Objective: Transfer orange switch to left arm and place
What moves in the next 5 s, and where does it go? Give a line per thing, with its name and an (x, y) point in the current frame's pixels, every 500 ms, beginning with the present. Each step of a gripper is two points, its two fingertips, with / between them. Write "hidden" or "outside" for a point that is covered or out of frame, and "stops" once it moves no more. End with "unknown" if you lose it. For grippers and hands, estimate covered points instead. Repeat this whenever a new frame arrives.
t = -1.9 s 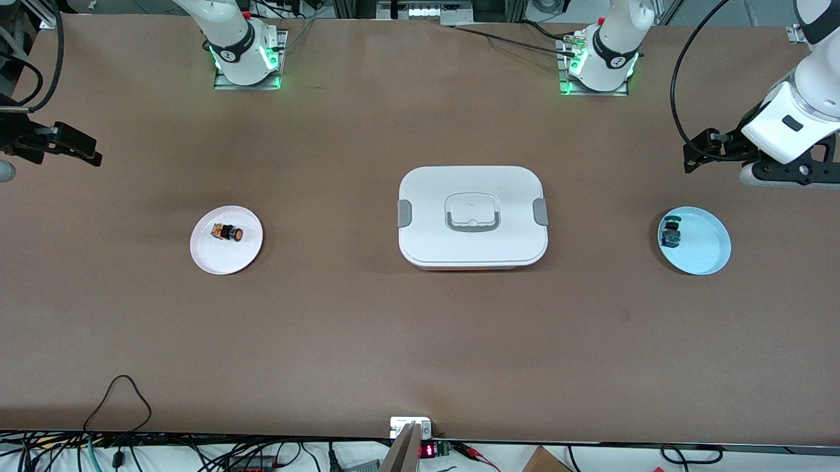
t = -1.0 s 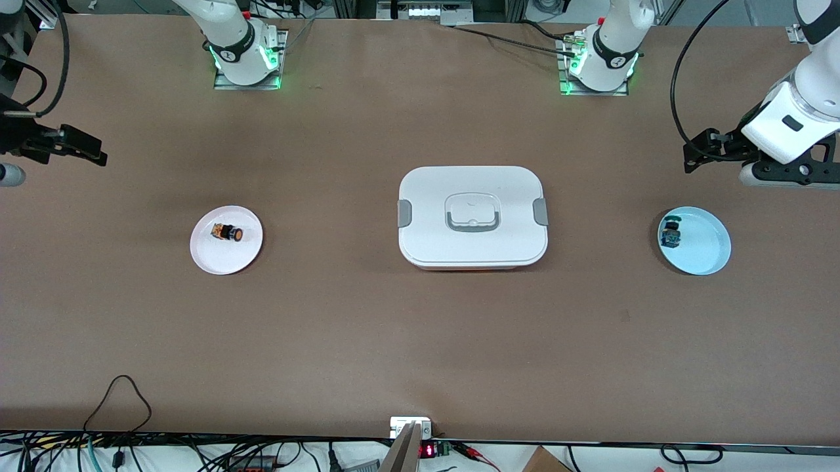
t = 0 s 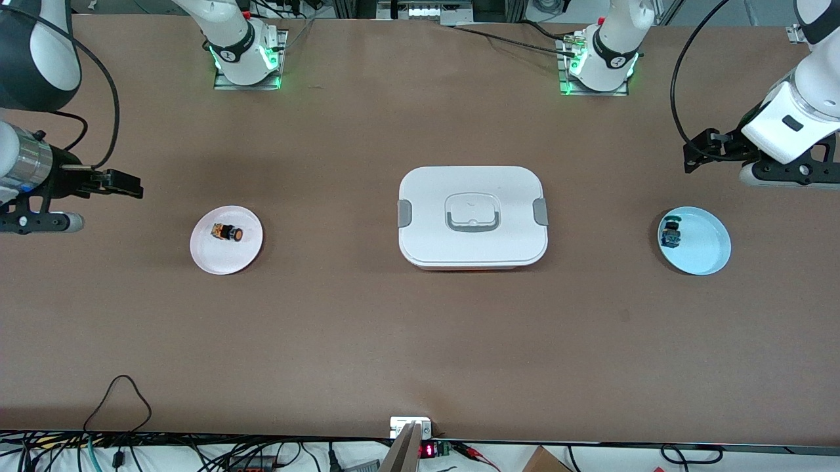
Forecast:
robot's right gripper: (91, 193)/(139, 193) (120, 208)/(165, 207) (154, 221)/(194, 220) (174, 223)/(211, 223) (192, 232)/(227, 232) (202, 229)/(235, 230) (209, 229)/(242, 230) (210, 231)/(243, 233) (215, 231)/(241, 233) (211, 233)/(236, 235) (195, 234)/(226, 233)

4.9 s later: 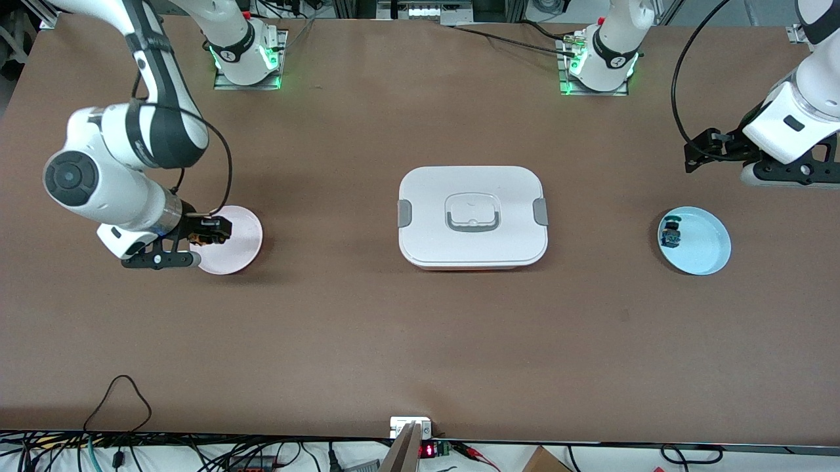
orange and black switch: (209, 233) (223, 235) (248, 231) (328, 204) (398, 180) (434, 167) (448, 159) (450, 157) (453, 155) (456, 155) (487, 159)
robot's left gripper: (689, 168)/(742, 170) (680, 153)/(732, 157) (642, 133)/(686, 141) (581, 128)/(611, 142) (552, 125)/(563, 144) (504, 148)/(507, 167) (461, 150)/(468, 168) (454, 157)/(459, 172) (448, 160)/(451, 168) (448, 159)/(451, 167) (467, 163)/(470, 171)
robot's right gripper: (195, 235)/(225, 235) (206, 237)/(237, 228) (242, 250)/(266, 222) (342, 227)/(353, 185) (408, 204)/(411, 161) (450, 185)/(450, 141) (460, 181)/(459, 137) (460, 181)/(460, 137) (463, 179)/(462, 136) (458, 186)/(457, 129) (456, 187)/(455, 129)

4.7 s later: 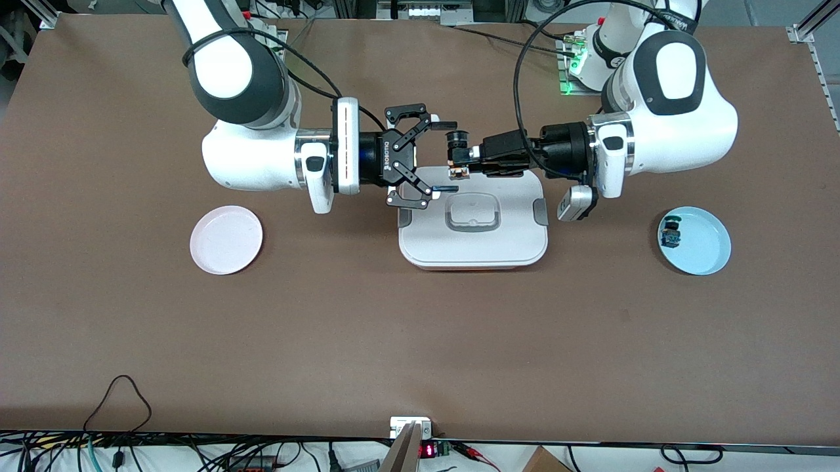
orange and black switch: (458, 155) (508, 163) (559, 171) (600, 177) hidden hidden hidden hidden hidden (700, 241) (700, 241)
robot's left gripper: (454, 158)/(456, 167) (474, 166)/(480, 176) (517, 171)/(529, 183) (607, 179)/(620, 194) (697, 203)/(707, 220) (731, 229)/(738, 246) (730, 240)/(734, 255) (700, 233)/(703, 248) (698, 231)/(702, 253) (706, 212)/(713, 248) (718, 184)/(736, 224)
robot's right gripper: (458, 185)/(457, 127) (440, 194)/(439, 135) (337, 226)/(336, 169) (302, 235)/(305, 185) (266, 240)/(285, 206) (236, 227)/(271, 216) (165, 194)/(212, 191) (100, 212)/(149, 210) (102, 198)/(150, 198) (111, 190)/(158, 189) (100, 189)/(148, 187)

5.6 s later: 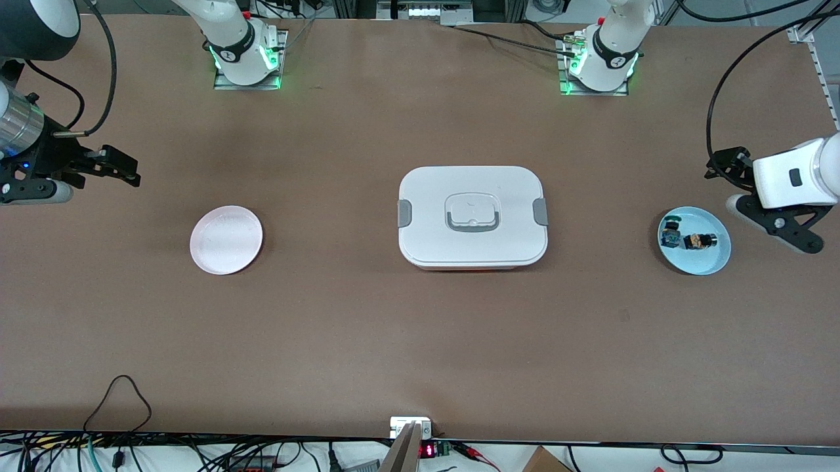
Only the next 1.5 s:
robot's left gripper: (709, 174)/(755, 200) (712, 171)/(769, 175) (697, 180)/(751, 183) (704, 180)/(758, 181)

